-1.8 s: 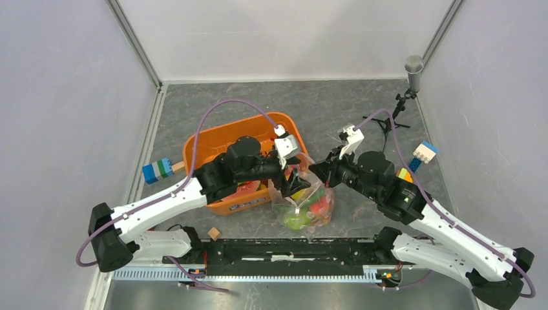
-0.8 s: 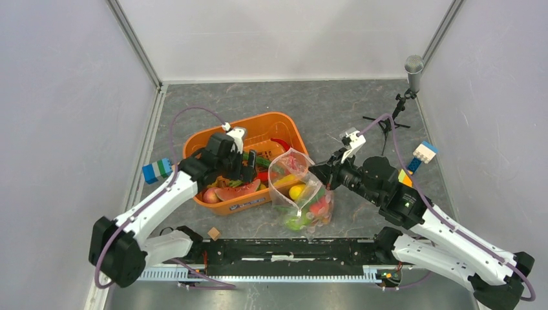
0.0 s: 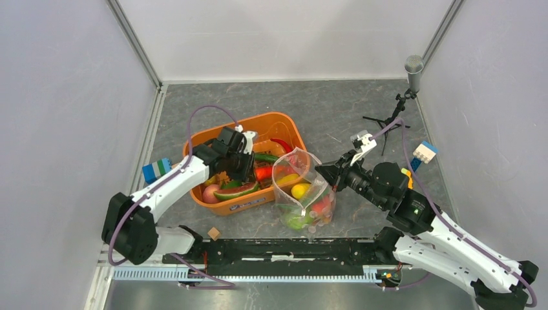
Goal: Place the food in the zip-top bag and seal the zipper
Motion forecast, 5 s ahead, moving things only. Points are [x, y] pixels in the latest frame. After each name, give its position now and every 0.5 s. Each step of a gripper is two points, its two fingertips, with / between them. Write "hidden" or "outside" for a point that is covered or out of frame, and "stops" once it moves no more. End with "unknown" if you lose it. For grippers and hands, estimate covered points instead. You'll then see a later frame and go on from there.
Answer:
clear zip-top bag: [304, 191] [304, 190] [305, 189] [307, 187] [314, 184] stops
orange toy carrot: [265, 172] [262, 162] [259, 151] [264, 150] [281, 163] [296, 168] [308, 171] [312, 176] stops
robot's left gripper: [249, 179]/[253, 180] [243, 156]/[248, 157] [239, 147]/[244, 149] [242, 165]/[245, 169] [265, 175]/[268, 179] [276, 174]/[280, 177] [295, 175]/[299, 179] [297, 182]/[303, 188] [291, 166]/[309, 183] [238, 148]/[263, 155] [239, 167]/[260, 170]
robot's right gripper: [317, 165]/[317, 165] [321, 164]/[321, 164] [320, 161]/[320, 161] [322, 152]/[322, 152] [325, 151]/[325, 151] [319, 154]/[319, 154] [317, 156]/[317, 156] [321, 156]/[321, 156] [328, 154]/[328, 154] stops

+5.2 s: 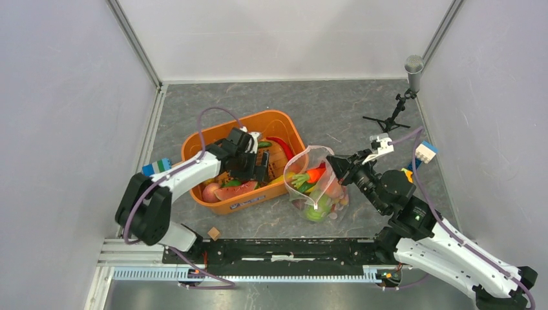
clear zip-top bag: [317, 184] [318, 184] [318, 183] [318, 202] [316, 211] [313, 209] [306, 200] [300, 193] [288, 175] [281, 168] [282, 168]
orange toy carrot: [313, 176] [315, 175] [317, 175] [316, 194] [313, 204] [311, 201] [309, 188] [303, 184] [287, 166] [279, 160] [279, 159]
orange plastic basket: [245, 161] [249, 160] [252, 159] [254, 158] [254, 158] [254, 158] [254, 158] [254, 158] [240, 150] [231, 146] [230, 146]
robot's left gripper: [248, 178]/[268, 181] [259, 178]/[267, 179] [250, 161]/[271, 164] [267, 148]/[281, 158] [293, 170]/[300, 187] [297, 176]/[297, 176] [294, 152]/[294, 152] [286, 147]/[286, 147] [256, 139]/[256, 139] [250, 137]/[250, 137] [251, 137]/[251, 137]
robot's right gripper: [329, 155]/[329, 155] [329, 154]/[329, 154] [330, 154]/[330, 154] [324, 172]/[324, 172] [316, 181]/[316, 181] [317, 183]/[319, 176] [318, 196]/[328, 179] [306, 207]/[309, 202] [300, 175]/[305, 171] [302, 188]/[313, 173] [285, 210]/[296, 188]

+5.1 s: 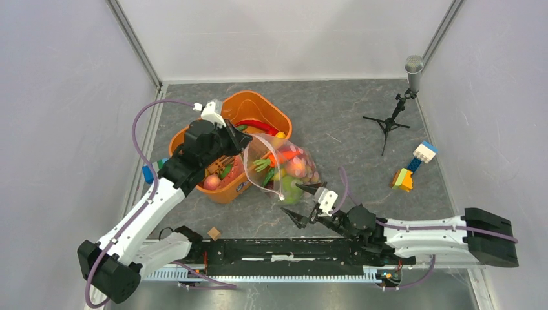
clear zip-top bag: [282, 168] [282, 167] [282, 167] [282, 166] [283, 168] [286, 174] [293, 188] [300, 200] stops
orange toy carrot: [279, 159] [279, 159] [279, 159] [279, 159] [278, 159] [279, 163] [286, 176] [292, 187] [296, 185] stops
robot's left gripper: [251, 137]/[251, 137] [253, 137]/[253, 137] [253, 137]/[253, 137] [252, 136]/[252, 136] [251, 136]/[251, 136] [244, 132]/[258, 132] [251, 119]/[267, 133] [298, 147]/[300, 173] [312, 156]/[308, 178] [309, 172]/[307, 180] [313, 177]/[312, 180]
robot's right gripper: [281, 207]/[295, 185] [276, 200]/[288, 184] [271, 197]/[279, 185] [275, 191]/[277, 188] [284, 183]/[284, 183] [302, 185]/[302, 185] [307, 189]/[307, 189] [306, 178]/[306, 178] stops

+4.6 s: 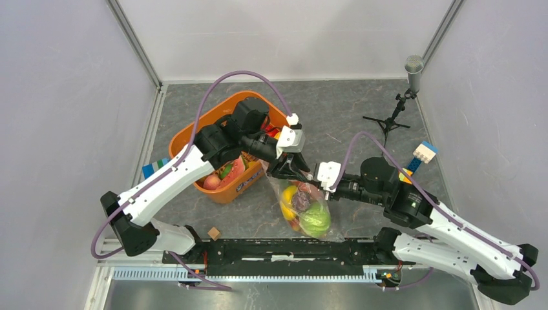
orange toy carrot: [297, 184] [297, 185] [297, 185] [295, 183] [292, 181] [287, 185] [282, 190] [283, 191] [284, 190] [290, 187] [289, 187]
robot's left gripper: [310, 173]/[307, 181] [313, 178]/[313, 179] [313, 176]/[313, 176] [305, 171]/[305, 171] [305, 167]/[305, 167] [304, 167]/[304, 167] [303, 170]/[303, 170] [303, 172]/[303, 172] [298, 173]/[298, 173] [281, 172]/[281, 172] [277, 171]/[277, 171]
robot's right gripper: [305, 179]/[305, 179] [306, 179]/[306, 179] [310, 178]/[310, 178] [313, 179]/[313, 179] [305, 193]/[311, 172] [298, 184]/[309, 162] [295, 181]/[305, 155] [297, 175]/[299, 171] [303, 172]/[303, 172] [320, 165]/[320, 165] [303, 180]/[316, 154]

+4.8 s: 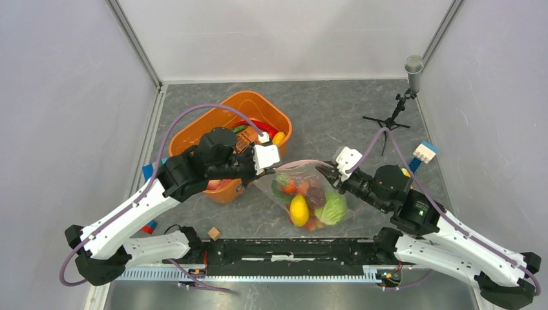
robot's left gripper: [275, 170]/[275, 170] [282, 171]/[282, 171] [283, 174]/[283, 174] [276, 170]/[276, 170] [266, 154]/[273, 178] [266, 154]/[275, 179] [277, 154]/[280, 170] [283, 164]/[284, 175] [285, 169]/[285, 169] [285, 172]/[285, 172] [284, 173]/[284, 173]
robot's right gripper: [315, 166]/[318, 162] [295, 180]/[304, 148] [293, 175]/[294, 168] [303, 169]/[303, 169] [309, 170]/[309, 170] [313, 170]/[313, 170] [316, 173]/[316, 173] [316, 174]/[316, 174] [311, 184]/[320, 161] [329, 178]/[337, 163] [319, 192]/[323, 178]

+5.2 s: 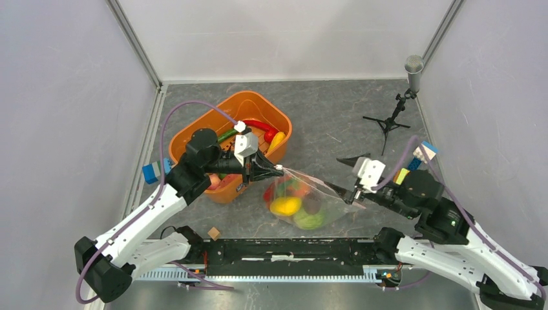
clear zip-top bag: [307, 200] [308, 200] [308, 199] [308, 199] [308, 199] [308, 199] [308, 200] [305, 199] [301, 196] [297, 192] [290, 185]
orange toy carrot: [293, 188] [293, 188] [293, 188] [293, 188] [293, 188] [293, 188] [292, 187] [290, 186] [288, 183] [285, 179] [279, 173]
robot's left gripper: [284, 173]/[284, 173] [284, 171]/[284, 171] [285, 170]/[285, 170] [285, 170]/[285, 170] [287, 172]/[287, 172] [287, 172]/[287, 172] [286, 170]/[286, 170] [283, 169]/[283, 169] [277, 164]/[277, 164] [273, 158]/[273, 158] [256, 144]/[256, 144]
robot's right gripper: [324, 181]/[334, 160] [282, 177]/[287, 159] [277, 167]/[279, 161] [279, 166]/[280, 164] [280, 164]/[280, 164] [281, 164]/[281, 164] [288, 167]/[288, 167] [296, 172]/[296, 172] [307, 176]/[307, 176] [320, 179]/[320, 179] [334, 182]/[334, 182]

